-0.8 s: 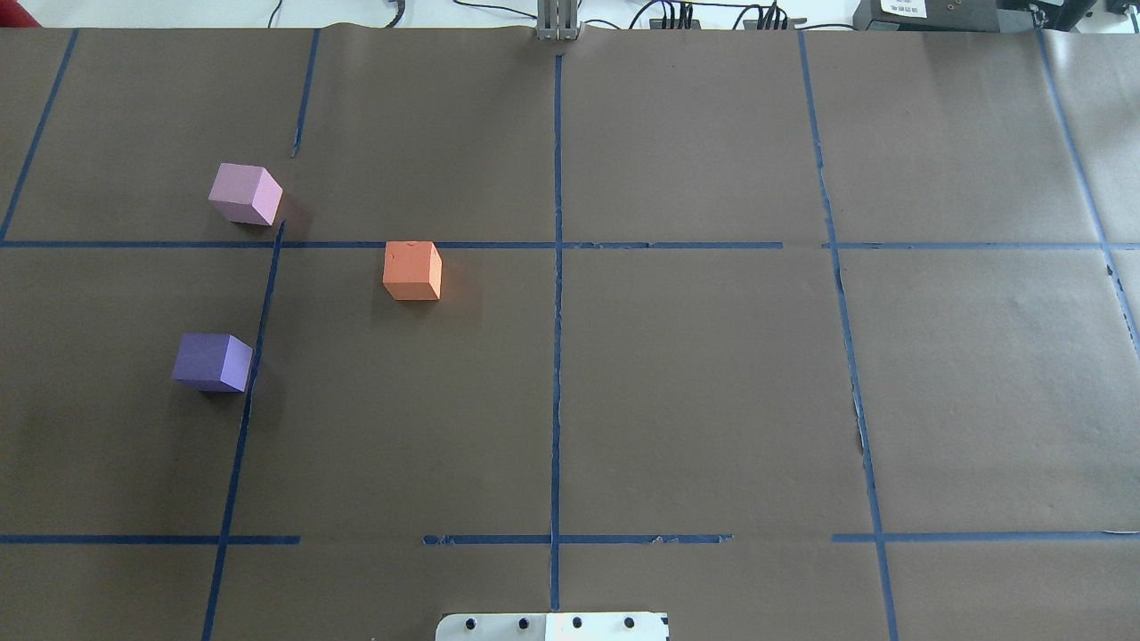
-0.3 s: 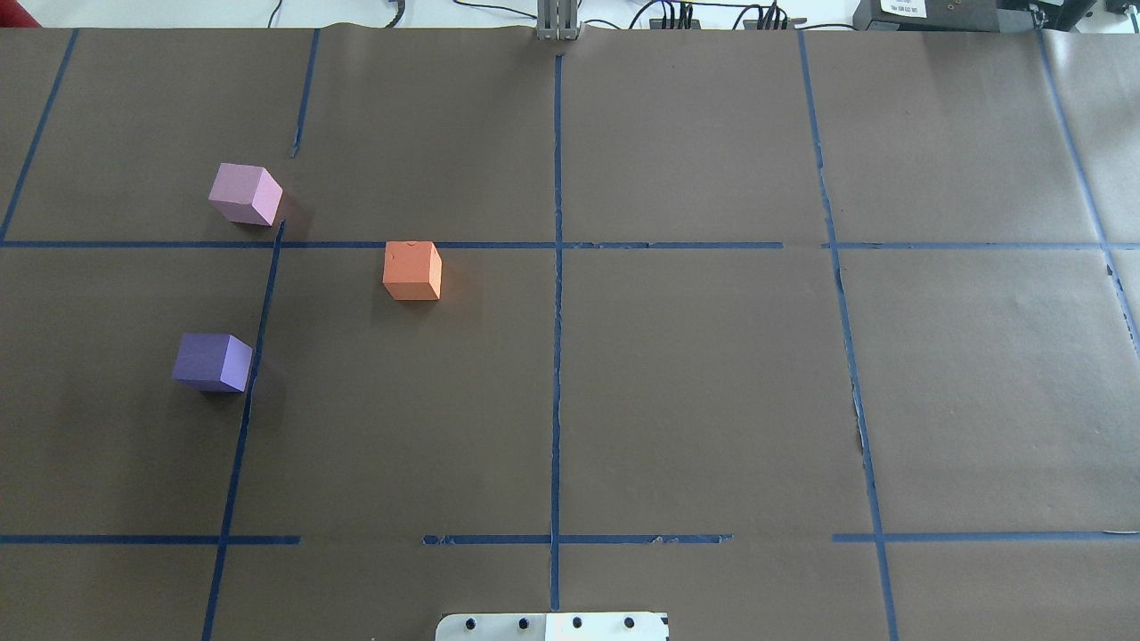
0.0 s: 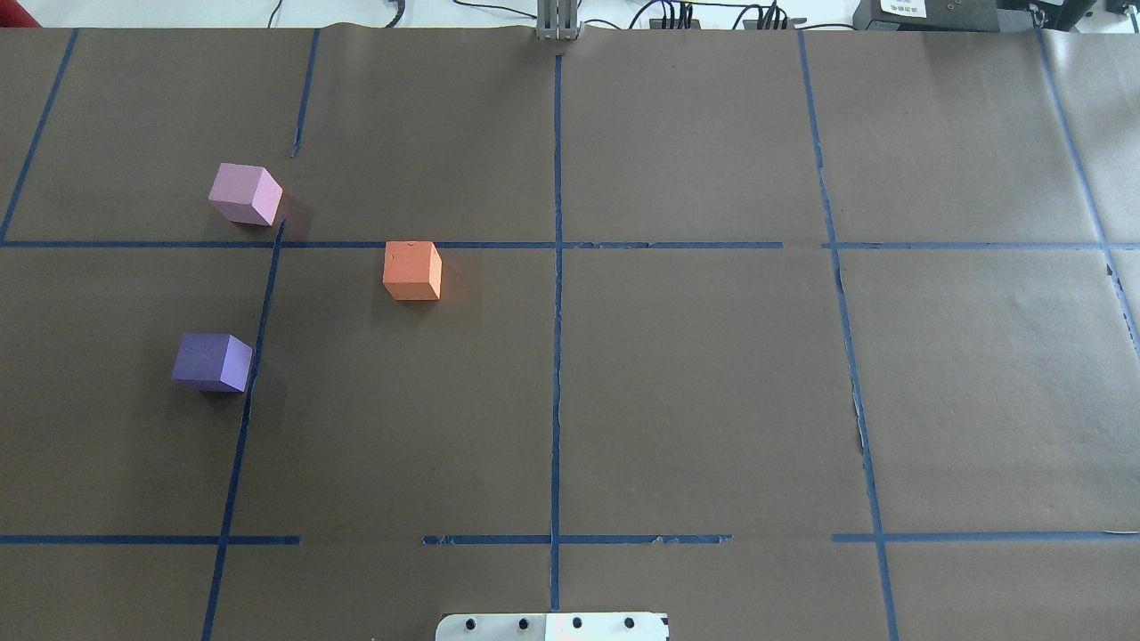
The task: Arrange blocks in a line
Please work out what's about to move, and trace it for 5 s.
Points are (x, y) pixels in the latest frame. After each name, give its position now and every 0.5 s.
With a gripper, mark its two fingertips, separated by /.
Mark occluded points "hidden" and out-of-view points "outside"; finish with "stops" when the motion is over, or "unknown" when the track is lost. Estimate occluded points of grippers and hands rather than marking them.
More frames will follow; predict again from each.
orange block: (411, 271) (411, 271) (411, 271) (411, 271) (411, 271) (415, 269) (319, 265) (231, 262) stops
robot's left gripper: outside (138, 165)/(203, 173) (324, 224)/(390, 222) (377, 252)/(440, 244) (382, 273)/(444, 265) (391, 278)/(438, 272) (331, 269)/(370, 265) (201, 265)/(242, 264) (208, 267)/(248, 265) (190, 264)/(255, 261) (81, 198)/(154, 199)

